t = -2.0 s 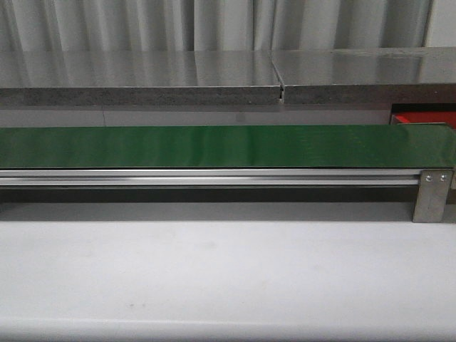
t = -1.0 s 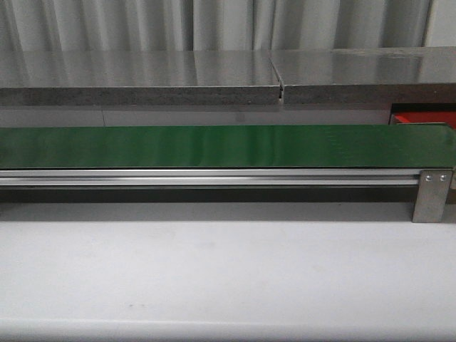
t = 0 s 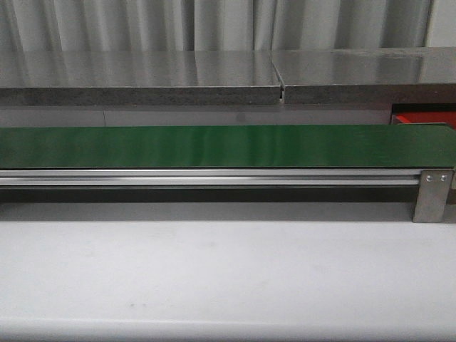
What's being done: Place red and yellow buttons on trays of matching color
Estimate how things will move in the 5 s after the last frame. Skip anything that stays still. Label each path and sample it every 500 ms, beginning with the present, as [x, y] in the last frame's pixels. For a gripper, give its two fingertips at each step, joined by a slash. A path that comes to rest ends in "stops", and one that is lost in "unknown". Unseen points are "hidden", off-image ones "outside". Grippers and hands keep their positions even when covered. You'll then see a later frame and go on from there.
yellow push button: hidden hidden hidden hidden [3, 134] [10, 129] [21, 127] [35, 127] [50, 127] [68, 127] [85, 126]

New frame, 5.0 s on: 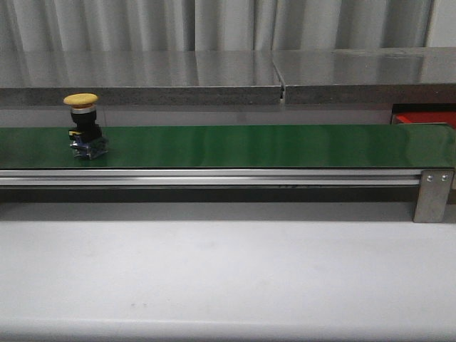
yellow push button: [85, 126] [102, 126] [118, 126] [134, 126] [149, 126] [165, 126] [180, 126] [195, 126] [211, 126] [227, 126] [241, 126]
red push button: hidden hidden hidden hidden hidden [3, 133] [10, 129] [19, 127] [35, 127] [50, 126] [66, 126]
robot's right gripper: outside outside outside outside outside outside outside outside [341, 18]/[387, 12] [257, 78]/[293, 73] [232, 116]/[265, 111]

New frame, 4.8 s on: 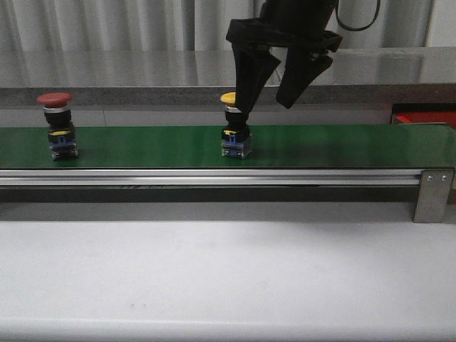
yellow push button: [237, 126] [247, 126] [276, 120] [377, 89] hidden hidden hidden hidden hidden hidden hidden
red push button: [60, 126] [76, 126] [91, 126] [107, 126] [123, 126] [139, 126] [156, 126] [172, 126] [190, 125] [205, 125] [222, 125]
robot's right gripper: [241, 108]/[275, 103] [229, 116]/[254, 112] [236, 103]/[257, 101] [352, 49]/[374, 51] outside outside outside outside outside outside [387, 49]/[425, 47]

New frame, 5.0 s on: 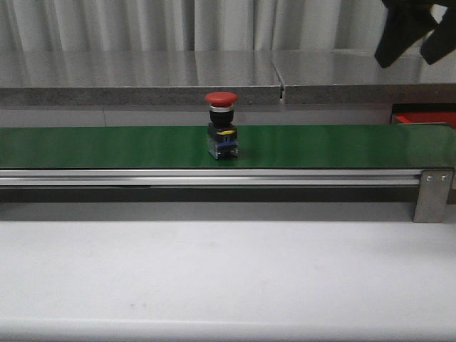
red push button: [222, 125] [239, 125] [252, 126] [264, 126] [304, 110] [402, 75] [452, 89] [452, 105] [452, 121] stops
robot's right gripper: [387, 49]/[425, 47] [301, 69]/[342, 66] [243, 108]/[282, 103] [242, 121]/[265, 119] [252, 89]/[275, 88] [378, 49]/[401, 50] outside outside [442, 108]/outside [433, 119]/outside [435, 82]/outside

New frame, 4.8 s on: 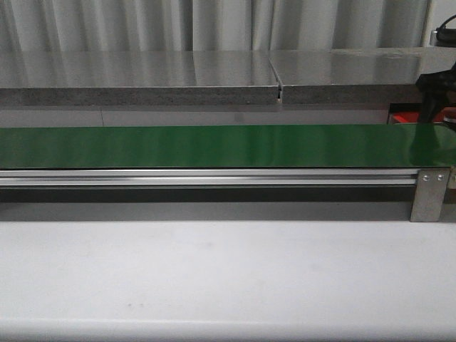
robot's right gripper: [430, 112]/outside [448, 41]/outside outside outside outside outside outside outside stops

